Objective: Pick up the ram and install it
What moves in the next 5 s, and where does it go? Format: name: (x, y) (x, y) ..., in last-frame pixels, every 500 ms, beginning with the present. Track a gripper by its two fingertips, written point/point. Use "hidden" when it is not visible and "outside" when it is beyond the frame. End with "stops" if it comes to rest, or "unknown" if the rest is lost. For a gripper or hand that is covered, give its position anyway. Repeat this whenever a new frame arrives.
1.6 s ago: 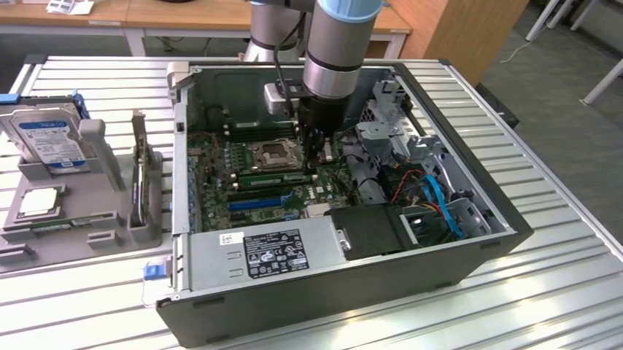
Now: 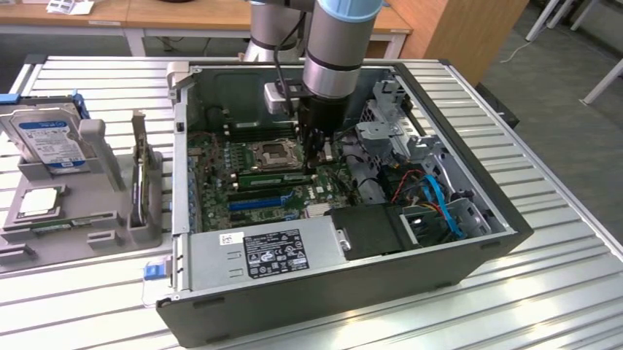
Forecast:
black robot gripper: (310, 175)/(309, 172) (305, 173)/(304, 170) (301, 171)/(300, 168) (288, 172)/(287, 169) (275, 173)/(275, 170) (262, 174)/(262, 171) (250, 175)/(250, 172) (246, 176)/(246, 174) (245, 180)/(245, 177) (245, 182)/(245, 179) (247, 175)/(247, 172)

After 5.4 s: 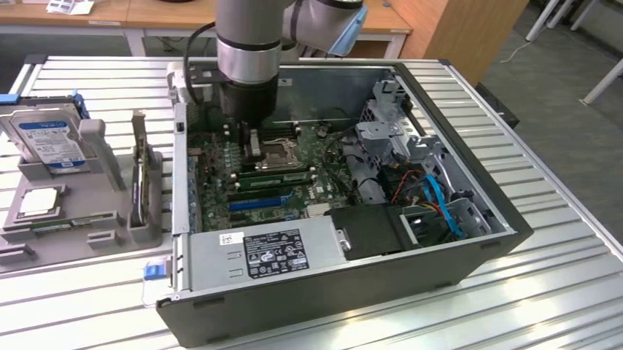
black robot gripper: (248, 170)/(248, 167) (260, 169)/(260, 166) (273, 167)/(273, 164) (280, 161)/(280, 159) (284, 154)/(284, 151) (288, 146)/(288, 143) (292, 138)/(292, 135) (295, 129)/(295, 126) stops

